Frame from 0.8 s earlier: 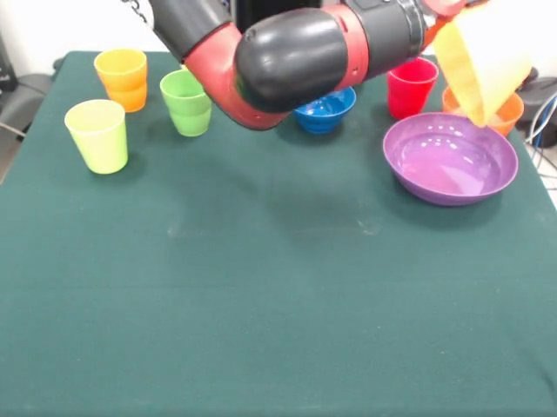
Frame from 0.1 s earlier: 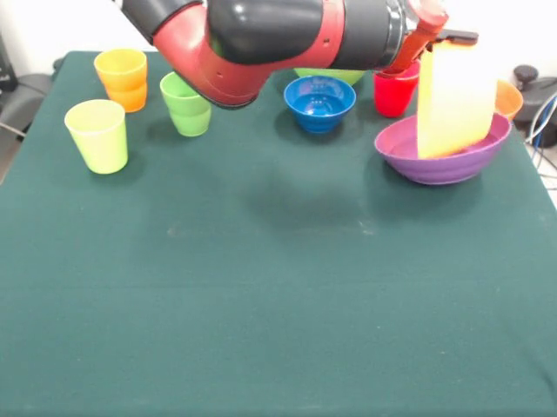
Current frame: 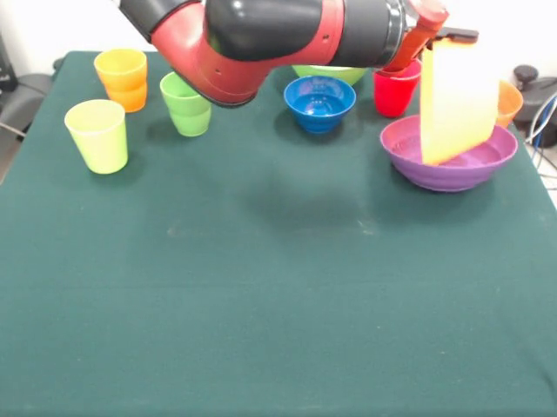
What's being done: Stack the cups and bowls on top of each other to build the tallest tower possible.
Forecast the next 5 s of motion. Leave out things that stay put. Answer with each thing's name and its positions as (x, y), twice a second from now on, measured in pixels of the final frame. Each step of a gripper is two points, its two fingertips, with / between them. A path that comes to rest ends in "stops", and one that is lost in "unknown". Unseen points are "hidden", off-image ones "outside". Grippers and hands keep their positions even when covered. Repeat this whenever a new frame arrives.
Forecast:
large pale orange bowl: (458, 97) (464, 94) (475, 86) (499, 74) (523, 74) (544, 109) (555, 156) (531, 192) (493, 217) (476, 224) (473, 226)
gripper: (476, 40)/(476, 40) (482, 33)/(482, 33) (487, 23)/(487, 23) (511, 1)/(511, 1) outside (555, 20)/(555, 20) outside (535, 131)/(535, 131) (487, 162)/(487, 162) (468, 161)/(468, 161) (465, 154)/(462, 163)

